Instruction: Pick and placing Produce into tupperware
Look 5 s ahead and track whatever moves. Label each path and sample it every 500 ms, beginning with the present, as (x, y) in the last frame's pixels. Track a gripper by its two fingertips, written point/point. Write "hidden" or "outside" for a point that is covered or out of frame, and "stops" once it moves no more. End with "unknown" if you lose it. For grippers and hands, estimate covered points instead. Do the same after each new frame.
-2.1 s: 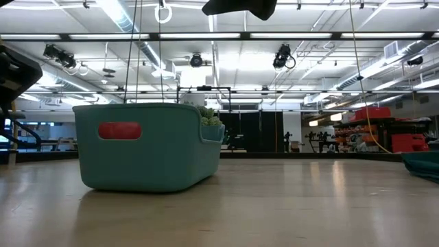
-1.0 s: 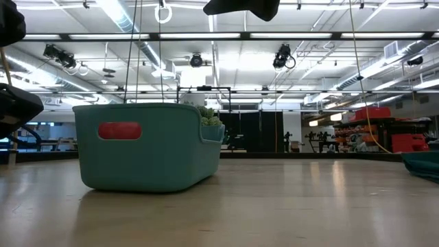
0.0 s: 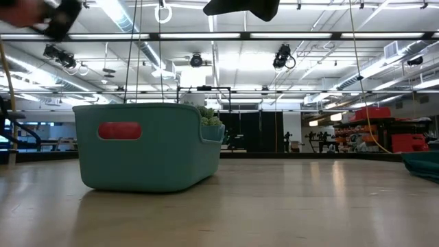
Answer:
pinkish-red fruit: (22, 10) (148, 71) hidden hidden hidden hidden hidden hidden hidden hidden hidden
robot's left gripper: (43, 22)/(12, 5) (163, 73)/(154, 68) (178, 80)/(164, 75) outside outside outside (78, 3)/outside outside (85, 14)/outside (107, 37)/(97, 22) (114, 72)/(108, 60)
robot's right gripper: outside/(205, 11) outside/(205, 11) outside/(204, 11) outside outside outside outside/(334, 19) outside/(347, 17) outside/(351, 14) stops

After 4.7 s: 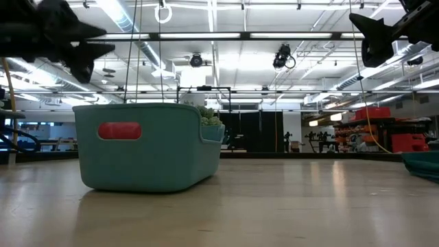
robot's left gripper: (112, 46)/(104, 32) (114, 73)/(108, 62) (114, 76)/(108, 66) stops

